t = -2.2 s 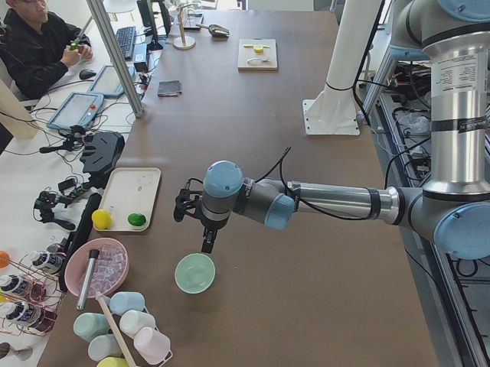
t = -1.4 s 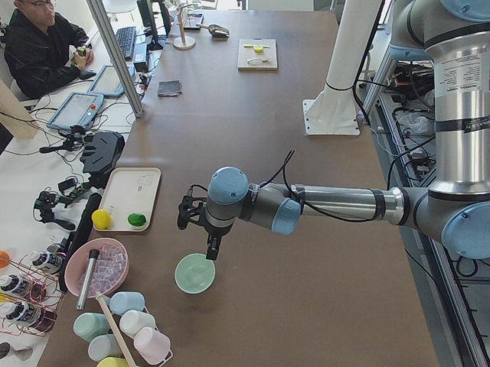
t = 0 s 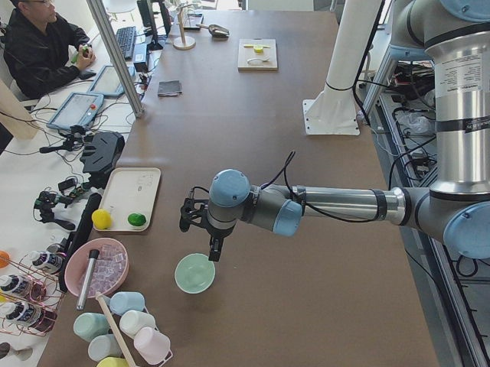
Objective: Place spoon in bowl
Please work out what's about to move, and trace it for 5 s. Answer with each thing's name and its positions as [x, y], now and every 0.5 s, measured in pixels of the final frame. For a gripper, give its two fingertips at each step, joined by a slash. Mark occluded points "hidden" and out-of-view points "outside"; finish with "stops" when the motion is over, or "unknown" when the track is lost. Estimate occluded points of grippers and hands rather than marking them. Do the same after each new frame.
light green bowl: [194, 273] [194, 273] [194, 273] [194, 273] [194, 273] [194, 273] [194, 273] [194, 273] [194, 273] [194, 273] [189, 253]
robot's left gripper: [213, 255]/[218, 228] [213, 255]/[217, 228] [213, 255]/[217, 228] [213, 261]/[217, 234] [200, 269]/[207, 241] [191, 281]/[197, 253] [178, 294]/[182, 266] [191, 307]/[193, 278] [200, 298]/[203, 272] [203, 295]/[207, 270] [207, 289]/[208, 279]
robot's right gripper: [240, 9]/[240, 4] [239, 9]/[240, 4] [240, 9]/[240, 4] [240, 9]/[241, 4] [232, 8]/[232, 3] [223, 14]/[221, 8] [221, 24]/[221, 19] [221, 28]/[221, 22] stops

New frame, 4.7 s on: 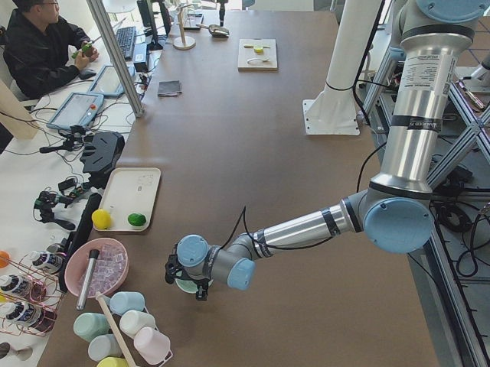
light green bowl: [194, 273] [184, 236] [174, 199] [171, 156] [189, 116] [211, 105] [227, 107] [233, 110] stops
robot's left gripper: [205, 295]/[208, 272] [204, 280]/[204, 278] [187, 241]/[187, 239] [181, 171]/[180, 170] [196, 129]/[196, 128] [215, 116]/[215, 115] [232, 117]/[232, 117] [238, 122]/[238, 121] [237, 122]/[235, 114] [234, 123]/[232, 109] [233, 123]/[231, 109]
robot's right gripper: [221, 28]/[222, 22] [222, 27]/[223, 22] [223, 27]/[224, 21] [228, 31]/[228, 26] [238, 45]/[238, 39] [245, 56]/[245, 50] [250, 60]/[249, 53] [252, 61]/[250, 54] [253, 63]/[251, 56] stops

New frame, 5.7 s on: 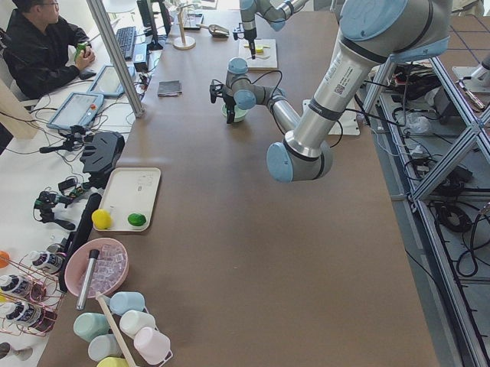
white spoon: [260, 57] [250, 56] [240, 59] [229, 70] [222, 81] [224, 89] [226, 98] [228, 104] [228, 107] stops
robot's left gripper: [228, 124]/[227, 110] [213, 132]/[214, 117] [203, 145]/[206, 130] [193, 165]/[199, 150] [191, 185]/[199, 169] [192, 190]/[201, 174] [192, 191]/[201, 175] [192, 194]/[200, 178] [191, 194]/[199, 178] [191, 191]/[200, 174] [183, 205]/[194, 186]
robot's right gripper: [253, 60]/[253, 59] [247, 57]/[246, 56] [232, 59]/[232, 57] [217, 72]/[217, 71] [213, 80]/[213, 78] [214, 93]/[214, 91] [217, 99]/[217, 98] [221, 104]/[221, 102] [221, 106]/[221, 99] [218, 81]/[219, 72] [224, 43]/[223, 35]

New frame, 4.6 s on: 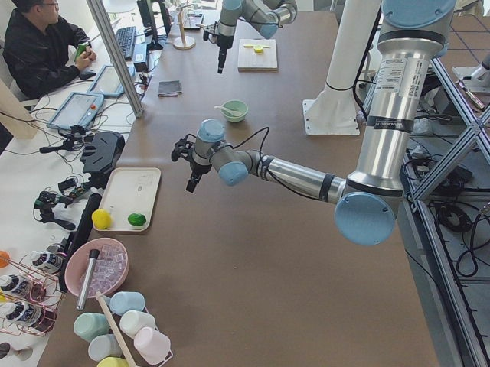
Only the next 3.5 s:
robot's left gripper: [190, 191]/[200, 174] [181, 209]/[193, 190] [179, 240]/[191, 217] [190, 265]/[200, 239] [192, 268]/[201, 241] [192, 267]/[200, 240] [191, 260]/[197, 233] [192, 256]/[197, 229]
robot's right gripper: [219, 73]/[220, 64] [225, 37]/[223, 29] [230, 17]/[228, 10] [240, 12]/[238, 5] [245, 10]/[244, 4] stops

